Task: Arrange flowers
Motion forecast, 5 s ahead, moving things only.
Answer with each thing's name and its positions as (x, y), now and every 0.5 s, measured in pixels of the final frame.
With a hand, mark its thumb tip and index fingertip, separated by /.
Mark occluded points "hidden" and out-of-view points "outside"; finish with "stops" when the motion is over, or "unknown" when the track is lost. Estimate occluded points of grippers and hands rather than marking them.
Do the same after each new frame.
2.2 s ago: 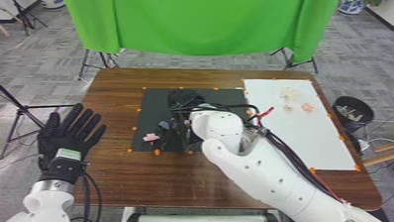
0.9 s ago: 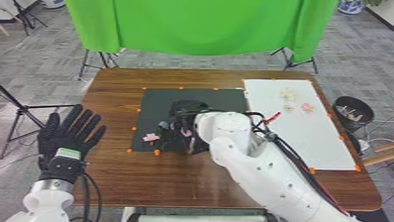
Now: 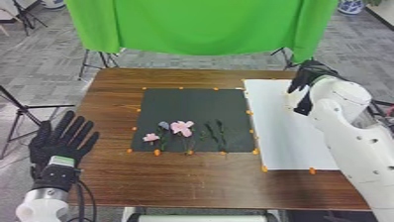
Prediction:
small pale daisy with yellow centre: (288, 108) hidden hidden hidden (214, 115) hidden hidden (198, 139) stops
right hand: (294, 96)/(289, 91) (291, 114)/(285, 120) (279, 114)/(273, 117) (267, 114)/(260, 115) (219, 117)/(214, 116) (203, 133)/(198, 132) (218, 119)/(212, 119) (244, 108)/(238, 108) (301, 109)/(295, 110) (301, 113)/(295, 115) (277, 110)/(271, 111)

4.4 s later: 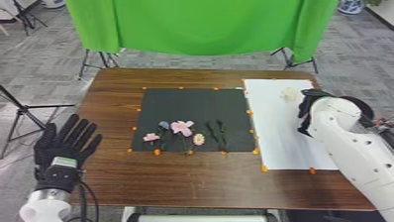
cream white flower: (288, 94) (288, 94) (288, 94) (288, 94) (288, 94) (288, 94) (288, 94) (288, 94) hidden hidden (276, 103)
left hand: (100, 136)/(95, 125) (100, 136)/(95, 125) (100, 135)/(95, 124) (100, 134)/(95, 124) (103, 133)/(97, 122) (103, 133)/(98, 122) (104, 133)/(98, 122) (107, 134)/(101, 123) (111, 133)/(106, 123) stops
right hand: (306, 113)/(300, 116) (282, 110)/(276, 112) (258, 107)/(252, 107) (235, 104)/(228, 103) (215, 121)/(209, 120) (216, 126)/(209, 124) (221, 119)/(215, 113) (248, 98)/(248, 89) (281, 95)/(276, 95) (289, 99)/(284, 99) (282, 106)/(278, 106)

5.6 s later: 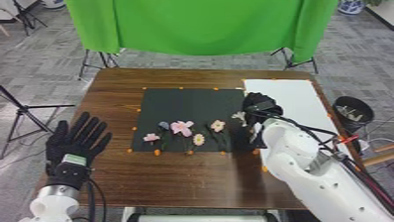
cream white flower: (241, 118) (234, 124) (233, 127) (234, 129) stops
left hand: (110, 134)/(105, 124) (108, 134)/(103, 124) (106, 134)/(101, 124) (104, 134)/(99, 123) (102, 133)/(96, 121) (87, 124)/(79, 114) (75, 118)/(64, 110) (67, 114)/(57, 106) (63, 109)/(53, 100) (60, 107)/(49, 97) (67, 110)/(57, 100)
right hand: (247, 120)/(244, 115) (240, 125)/(236, 119) (239, 129)/(234, 121) (237, 123)/(239, 113) (232, 111)/(246, 97) (271, 75)/(275, 67) (276, 81)/(280, 72) (281, 81)/(284, 72) (281, 81)/(283, 72) (265, 86)/(268, 76) (263, 79)/(265, 69)

